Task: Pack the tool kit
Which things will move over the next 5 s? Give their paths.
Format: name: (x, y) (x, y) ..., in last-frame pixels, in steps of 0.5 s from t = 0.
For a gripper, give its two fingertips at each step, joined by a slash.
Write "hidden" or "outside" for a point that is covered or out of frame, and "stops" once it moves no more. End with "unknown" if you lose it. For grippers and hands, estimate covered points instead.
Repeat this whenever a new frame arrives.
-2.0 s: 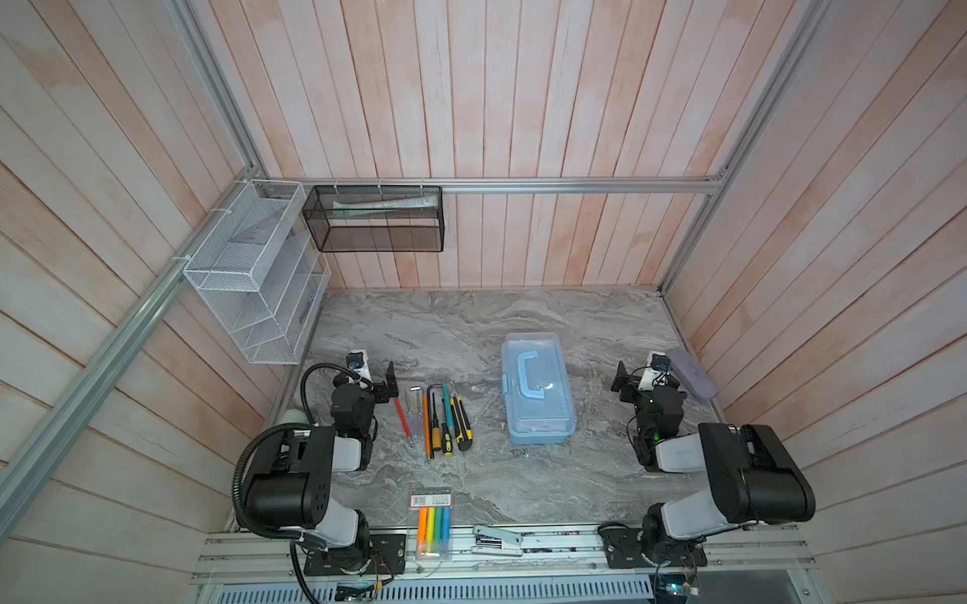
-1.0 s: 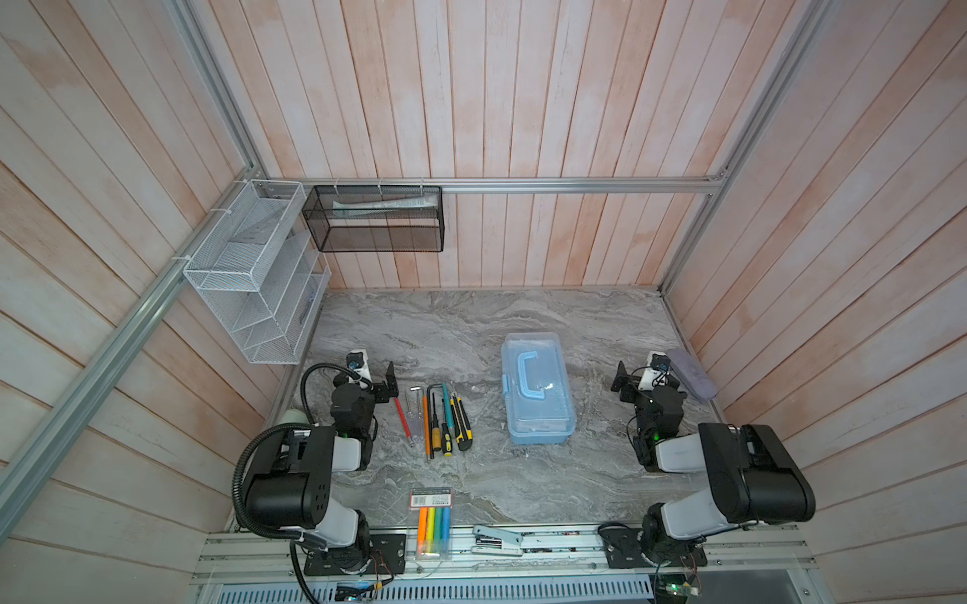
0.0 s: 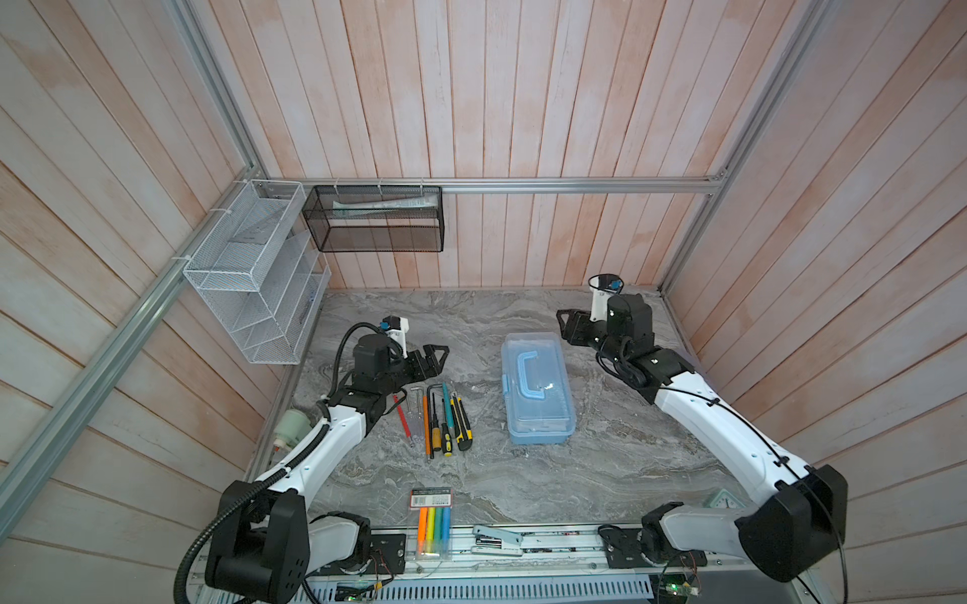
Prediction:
robot's left gripper: (422, 357)/(448, 350) (469, 380)/(489, 377) (473, 381)/(491, 377) (476, 385)/(495, 381) (485, 378)/(504, 374) (490, 376)/(508, 373) (475, 369)/(492, 367) stops
robot's right gripper: (558, 313)/(577, 316) (526, 351)/(537, 353) (522, 372)/(531, 374) (515, 375)/(523, 377) (509, 377)/(516, 380) (508, 379)/(516, 381) (510, 379)/(517, 381) (508, 379)/(517, 381) (503, 377)/(512, 378) (503, 378)/(508, 378) (512, 378)/(514, 379)

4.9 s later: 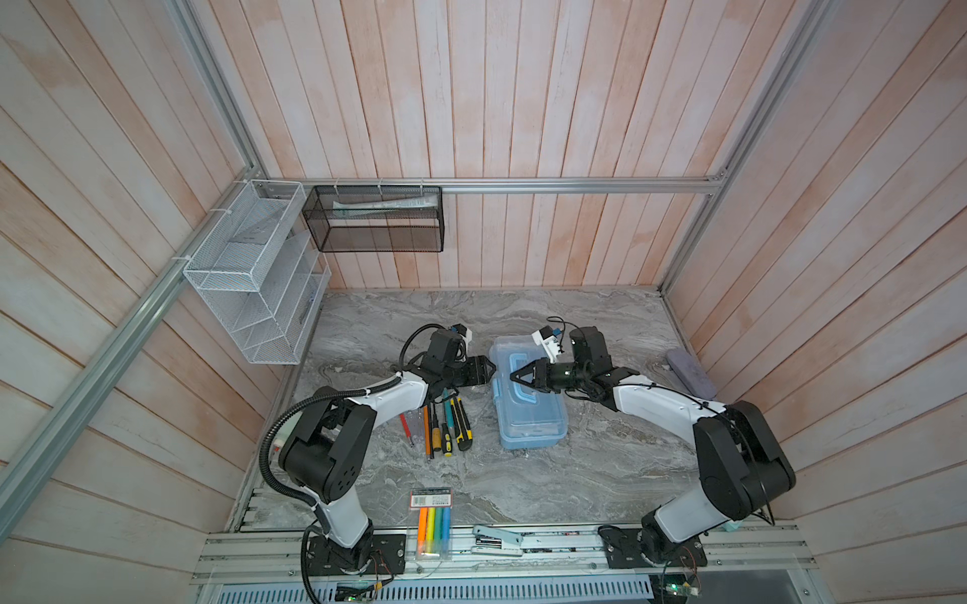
robot's left gripper: (476, 372)/(496, 369) (480, 368)/(501, 365) (479, 391)/(494, 386) (488, 390)/(499, 385) (496, 397)/(506, 391) (505, 394)/(513, 389) (506, 392)/(512, 385) (505, 389)/(511, 382) stops
robot's right gripper: (510, 378)/(512, 379) (522, 385)/(523, 387) (536, 384)/(536, 385) (537, 380)/(537, 382) (537, 379)/(537, 381) (538, 379)/(538, 381) stops

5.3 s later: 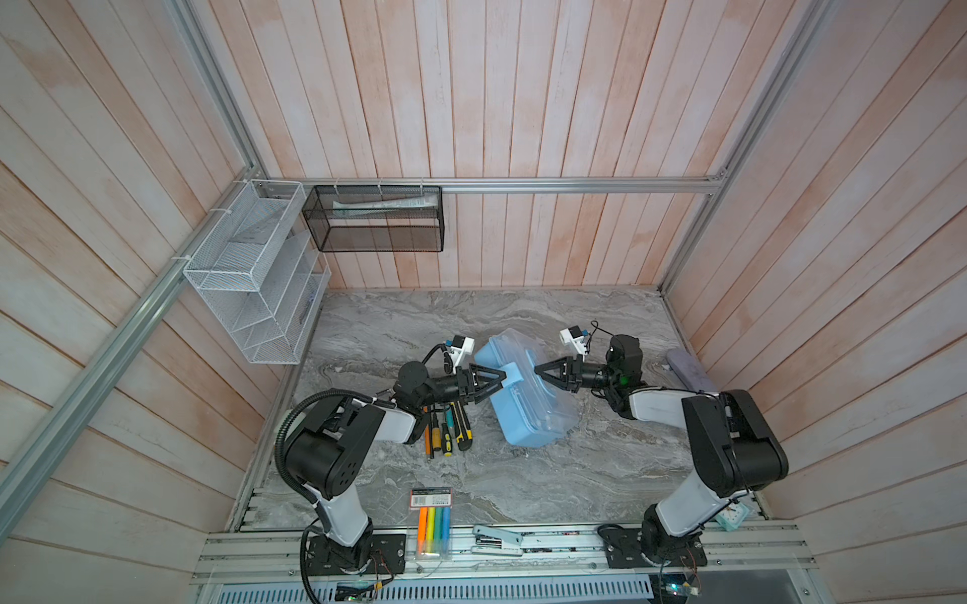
blue plastic toolbox with clear lid: (526, 388) (503, 400) (503, 400) (503, 400) (507, 399) (522, 392) (540, 387) stops
robot's left gripper: (504, 382)/(505, 375) (498, 371)/(500, 371) (482, 368)/(490, 368) (442, 386)/(462, 378) (453, 408)/(473, 401) (469, 406)/(490, 400) (491, 402)/(511, 397) (482, 384)/(503, 379) (484, 383)/(504, 378) (492, 373)/(512, 367) (489, 366)/(510, 361)
robot's right gripper: (535, 372)/(536, 373) (545, 380)/(545, 380) (555, 372)/(560, 379) (552, 368)/(561, 375) (530, 378)/(540, 384) (531, 370)/(541, 375) (508, 377)/(520, 377) (545, 351)/(561, 354) (582, 365)/(597, 373) (576, 377)/(586, 384) (564, 353)/(576, 357)

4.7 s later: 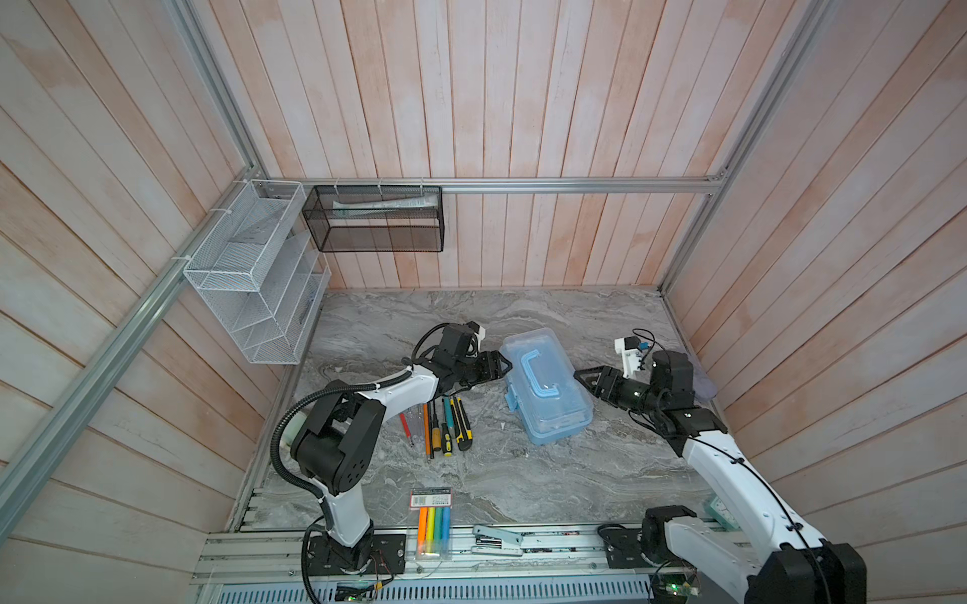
blue plastic toolbox with clear lid: (547, 387) (547, 387) (547, 387) (547, 387) (545, 388) (541, 391) (533, 400) (527, 406) (530, 407) (538, 405) (538, 402)
robot's right gripper: (576, 373)/(586, 379) (551, 352)/(563, 355) (541, 366)/(551, 367) (524, 367)/(536, 368) (515, 366)/(526, 367) (517, 374)/(527, 375) (512, 381)/(518, 383) (511, 386)/(514, 388) (515, 388)/(517, 390) (527, 392)/(528, 393) (529, 386)/(530, 387)

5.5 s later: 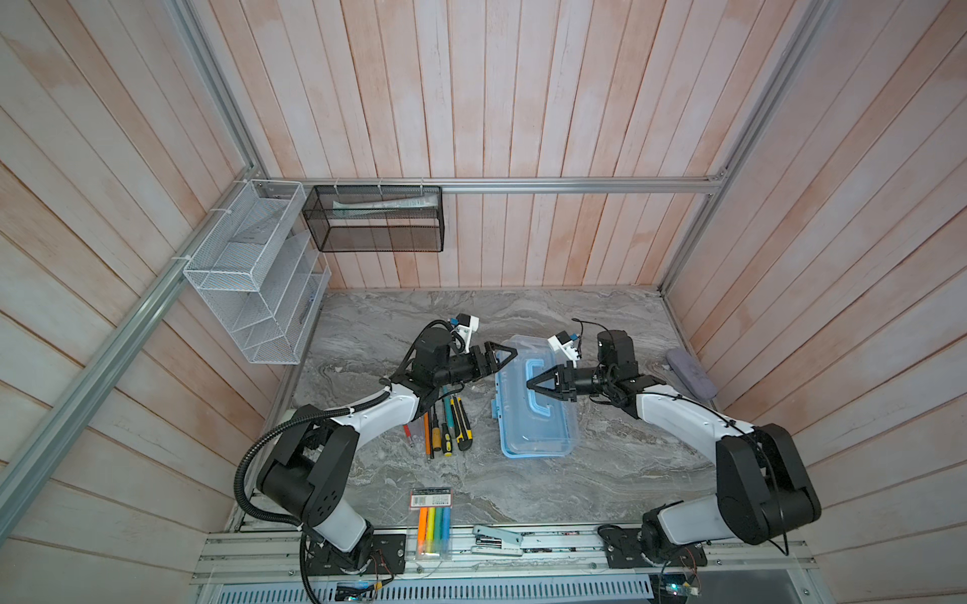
robot's left gripper: (500, 361)/(516, 353) (502, 362)/(518, 355) (503, 365)/(519, 357) (507, 364)/(522, 356) (531, 344)/(546, 338) (574, 338)/(593, 334) (485, 371)/(512, 366) (465, 388)/(492, 383) (467, 388)/(493, 383) (481, 366)/(506, 361) (414, 390)/(437, 382)
robot's right gripper: (528, 384)/(528, 386) (527, 382)/(528, 384) (528, 381)/(528, 382) (526, 371)/(529, 377) (576, 341)/(586, 347) (605, 350)/(617, 361) (579, 366)/(594, 371) (574, 369)/(590, 373) (571, 369)/(587, 373) (566, 370)/(582, 374) (560, 371)/(573, 373)

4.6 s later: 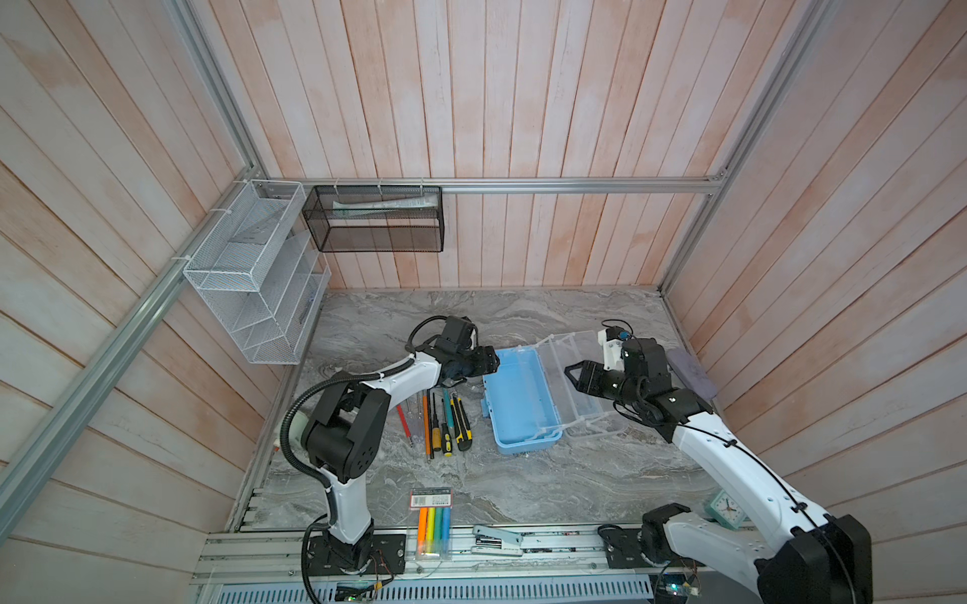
red hex key: (400, 415) (400, 415) (400, 415) (400, 415) (399, 415) (440, 397) (496, 397) (510, 402) stops
robot's left gripper: (473, 367)/(497, 362) (404, 401)/(424, 393) (392, 414)/(405, 408) (396, 409)/(402, 407) (397, 408)/(400, 407) (423, 387)/(426, 386) (504, 371)/(507, 370) (505, 384)/(512, 382) (482, 369)/(496, 365) (423, 392)/(432, 389) (421, 402)/(427, 400)
robot's right gripper: (566, 370)/(581, 374) (558, 372)/(570, 374) (551, 375)/(564, 377) (551, 375)/(563, 376) (550, 376)/(562, 378) (551, 375)/(563, 377) (561, 367)/(572, 369) (564, 368)/(575, 371) (564, 368)/(576, 371) (556, 376)/(566, 377) (553, 376)/(564, 378)

